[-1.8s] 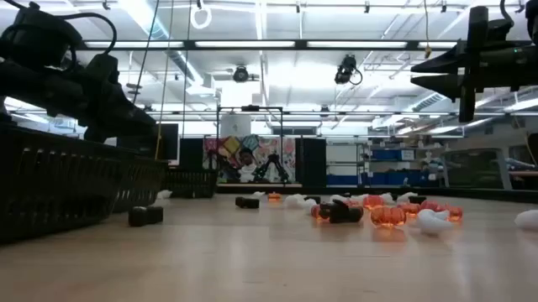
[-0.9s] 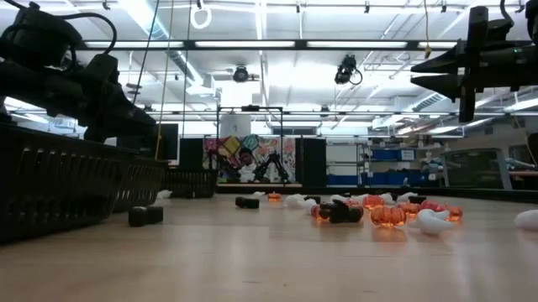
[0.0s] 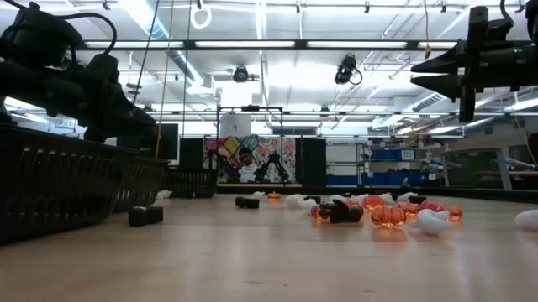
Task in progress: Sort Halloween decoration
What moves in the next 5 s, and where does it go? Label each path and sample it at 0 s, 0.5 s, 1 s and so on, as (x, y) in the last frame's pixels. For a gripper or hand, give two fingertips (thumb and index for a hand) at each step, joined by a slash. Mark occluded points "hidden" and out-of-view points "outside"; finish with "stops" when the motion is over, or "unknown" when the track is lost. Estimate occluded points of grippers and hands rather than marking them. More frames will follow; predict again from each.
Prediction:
robot's left gripper: (152, 131)/(154, 124) (152, 131)/(156, 120) (152, 130)/(156, 119) (167, 62)/(167, 50) (182, 77)/(185, 66) (179, 96)/(184, 84) (177, 90)/(181, 76) (161, 96)/(165, 80) (146, 104)/(149, 91) stops
robot's right gripper: (409, 73)/(409, 83) (409, 73)/(409, 83) (410, 64)/(410, 75) (402, 62)/(401, 72) (366, 88)/(370, 95) (343, 132)/(350, 137) (302, 140)/(312, 150) (269, 170)/(272, 172) (266, 185)/(269, 185) (262, 191)/(265, 189) (267, 203)/(272, 201)

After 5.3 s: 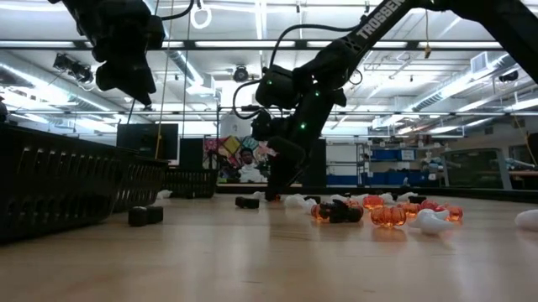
orange translucent pumpkin: (275, 197) (279, 195) (275, 188) (240, 161) (205, 134) (191, 152) (203, 158) hidden hidden hidden hidden
robot's left gripper: (149, 103)/(153, 91) (149, 103)/(153, 91) (149, 103)/(153, 92) (144, 96)/(147, 83) (144, 83)/(148, 69) (143, 79)/(148, 64) stops
robot's right gripper: (271, 205)/(275, 204) (276, 206)/(278, 206) (276, 195)/(278, 195) (242, 162)/(244, 165) (199, 130)/(203, 134) (185, 154)/(191, 157) (190, 152)/(196, 154) (194, 175)/(200, 176) (194, 176)/(202, 178) (192, 153)/(200, 156) (220, 115)/(226, 119)

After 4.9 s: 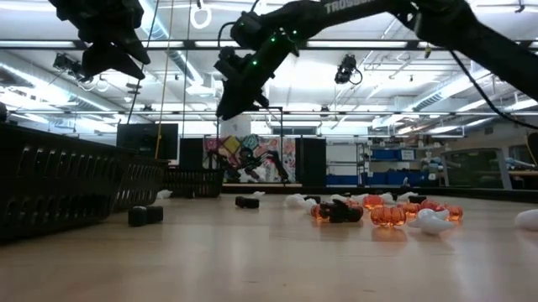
orange translucent pumpkin: (373, 202) (373, 202) (373, 202) (373, 202) (373, 202) (374, 202) (368, 198) (347, 181) (326, 164) (288, 150) (238, 141)
robot's left gripper: (144, 78)/(149, 63) (144, 79)/(150, 64) (152, 87)/(158, 74) (153, 90)/(159, 78) (153, 90)/(159, 78) (153, 91)/(159, 78) (153, 91)/(159, 78) (153, 91)/(159, 78) (153, 91)/(159, 79) (154, 90)/(160, 78) (158, 89)/(164, 77)
robot's right gripper: (217, 116)/(223, 119) (249, 106)/(254, 111) (338, 136)/(337, 147) (376, 183)/(367, 186) (378, 208)/(367, 206) (379, 218)/(370, 214) (376, 215)/(372, 214) (368, 209)/(364, 208) (331, 178)/(329, 179) (284, 148)/(284, 150) (225, 136)/(227, 138)

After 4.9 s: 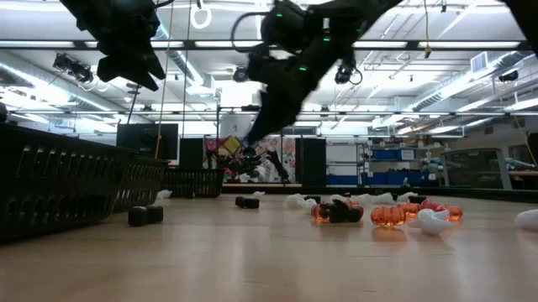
orange translucent pumpkin: (250, 141) (189, 142) hidden hidden hidden hidden hidden hidden hidden hidden hidden
robot's left gripper: (157, 89)/(164, 77) (141, 93)/(146, 80) stops
robot's right gripper: (244, 140)/(246, 142) (182, 141)/(186, 143) (187, 168)/(192, 169) (200, 180)/(205, 181) (198, 181)/(203, 182) (195, 170)/(203, 173) (223, 138)/(230, 142) (237, 136)/(243, 140) (248, 170)/(259, 174) (249, 196)/(260, 196) (250, 204)/(257, 202)

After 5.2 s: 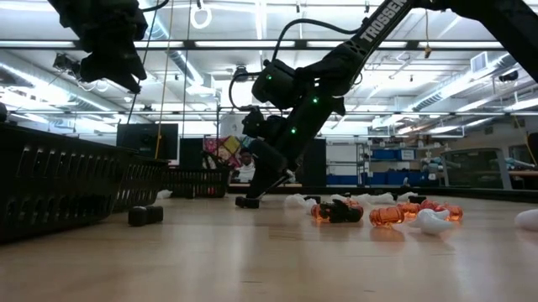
small white ghost: (258, 195) (256, 193) (254, 190) (234, 177) (185, 149) (136, 121) hidden hidden hidden hidden hidden
human hand: outside outside outside outside outside (512, 180)/(512, 186) (494, 177)/(495, 184) (477, 175)/(480, 182) (472, 176)/(475, 185) outside outside
robot's left gripper: (139, 91)/(145, 79) (138, 91)/(144, 79) (138, 91)/(144, 79) (139, 91)/(144, 79) (139, 93)/(146, 81) (140, 94)/(147, 82) (135, 96)/(142, 85) (135, 96)/(142, 85) (132, 98)/(139, 87) (132, 97)/(131, 84) (126, 155)/(132, 152)
robot's right gripper: (251, 205)/(256, 204) (253, 200)/(255, 199) (250, 198)/(252, 198) (233, 176)/(235, 176) (181, 113)/(183, 117) (119, 113)/(123, 118) (86, 160)/(91, 162) (92, 171)/(99, 174) (138, 112)/(142, 118) (242, 103)/(243, 107) (302, 82)/(304, 86)

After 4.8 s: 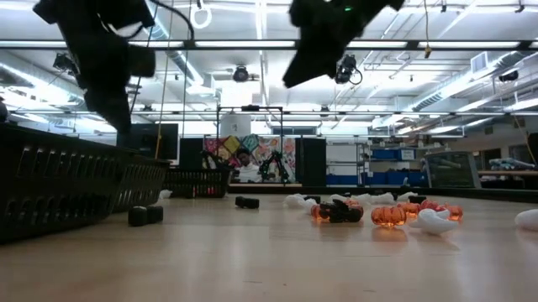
robot's left gripper: (127, 136)/(129, 128) (118, 175)/(129, 175) (126, 188)/(134, 190) (126, 199)/(132, 202) (127, 201)/(129, 201) (134, 195)/(135, 195) (136, 194)/(136, 194) (130, 186)/(136, 185) (123, 190)/(132, 191) (121, 200)/(126, 201) (121, 197)/(123, 198)
robot's right gripper: (284, 83)/(286, 87) (311, 85)/(312, 89) (306, 81)/(307, 85) (302, 78)/(304, 82) (301, 76)/(302, 81) (301, 76)/(302, 81) (299, 74)/(301, 79) stops

